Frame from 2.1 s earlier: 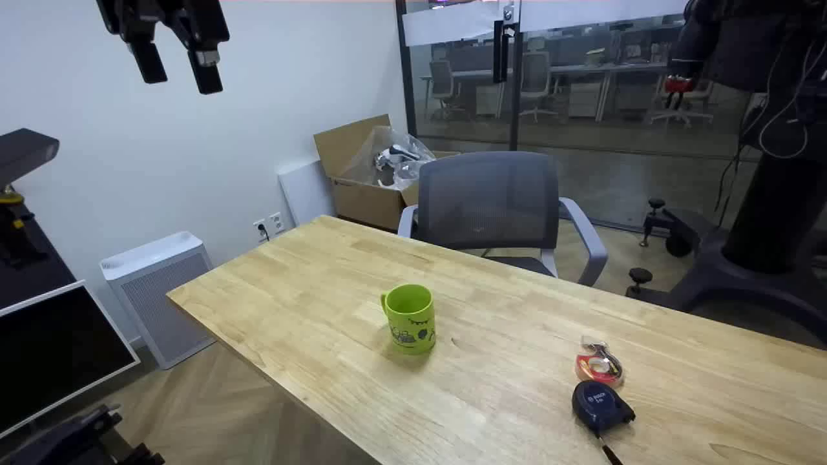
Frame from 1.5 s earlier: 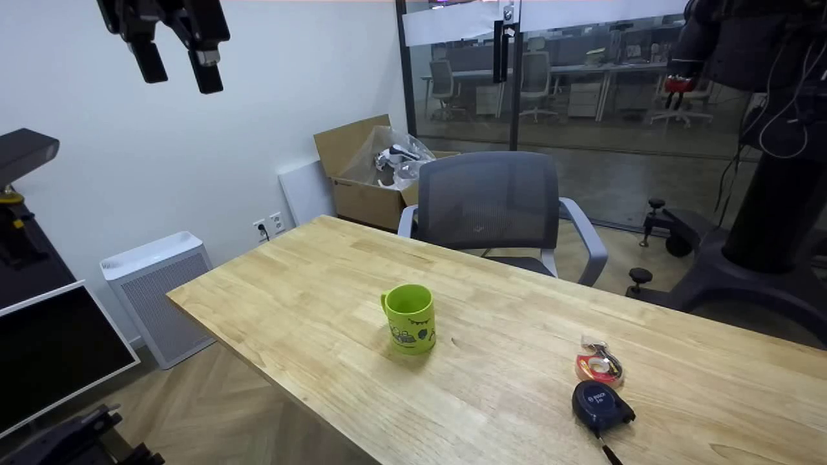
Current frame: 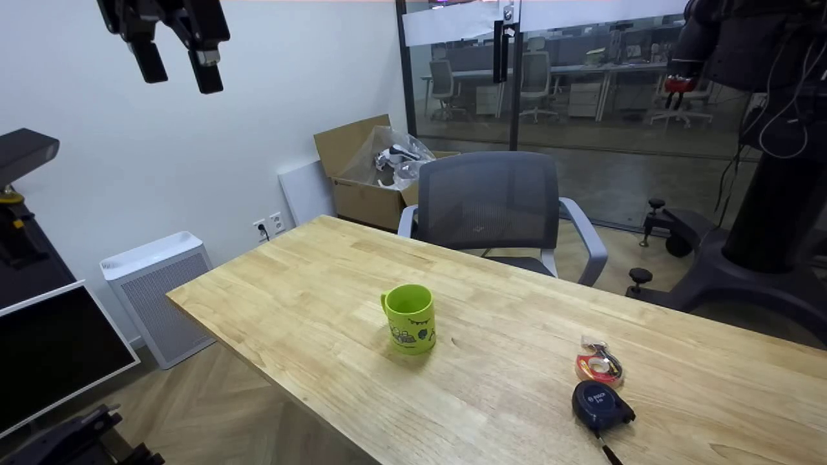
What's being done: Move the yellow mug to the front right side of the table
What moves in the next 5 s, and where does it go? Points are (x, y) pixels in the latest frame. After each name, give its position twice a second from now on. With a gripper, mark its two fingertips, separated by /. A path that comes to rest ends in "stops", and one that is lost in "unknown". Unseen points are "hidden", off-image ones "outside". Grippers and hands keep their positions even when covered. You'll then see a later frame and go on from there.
gripper: (212, 88)/(160, 78) (214, 90)/(161, 81) (278, 108)/(228, 98) (345, 140)/(298, 133) (385, 168)/(340, 161) (415, 193)/(370, 183) (434, 221)/(389, 208) (436, 252)/(393, 236) (435, 260)/(392, 243) (435, 263)/(392, 245) (434, 296)/(392, 276)

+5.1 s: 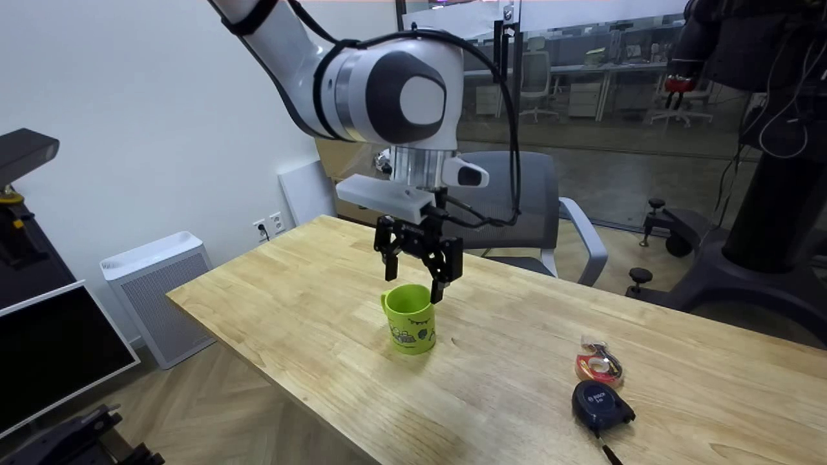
yellow-green mug: (410, 319) (410, 319) (410, 319) (410, 319) (410, 319) (407, 322) (406, 314) (406, 290) (402, 274) (418, 284) (455, 301)
gripper: (435, 300)/(393, 280) (451, 318)/(412, 297) (459, 323)/(421, 301) (446, 325)/(409, 305) (440, 339)/(409, 321) (429, 346)/(416, 339) (425, 332)/(422, 330) (427, 297)/(423, 295) (421, 283)/(417, 281) (438, 296)/(434, 294) (475, 315)/(471, 313)

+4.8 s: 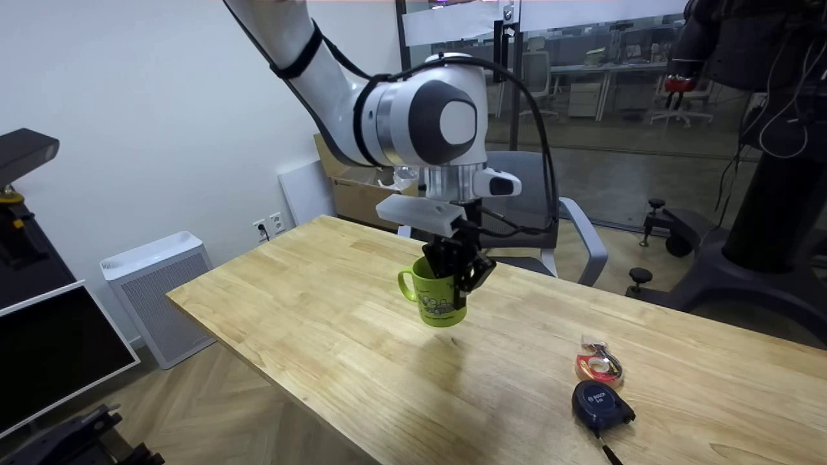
yellow-green mug: (437, 292) (481, 315) (520, 365) (522, 396) (510, 412) (501, 426) (518, 448) (544, 464) (546, 463) stops
gripper: (458, 306)/(454, 304) (508, 335)/(503, 332) (555, 394)/(549, 389) (559, 433)/(552, 427) (539, 451)/(533, 445) (533, 464)/(526, 458) outside outside outside outside outside

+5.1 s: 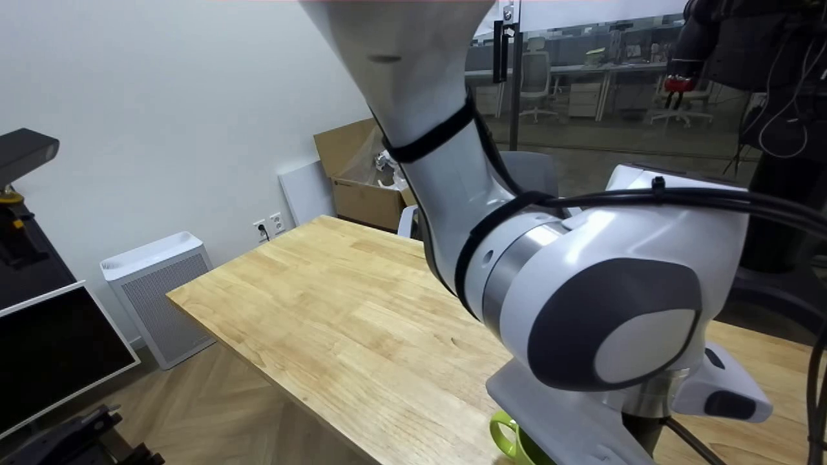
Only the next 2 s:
gripper: outside outside outside/(546, 408) (608, 332)/(529, 299) (588, 305)/(512, 278)

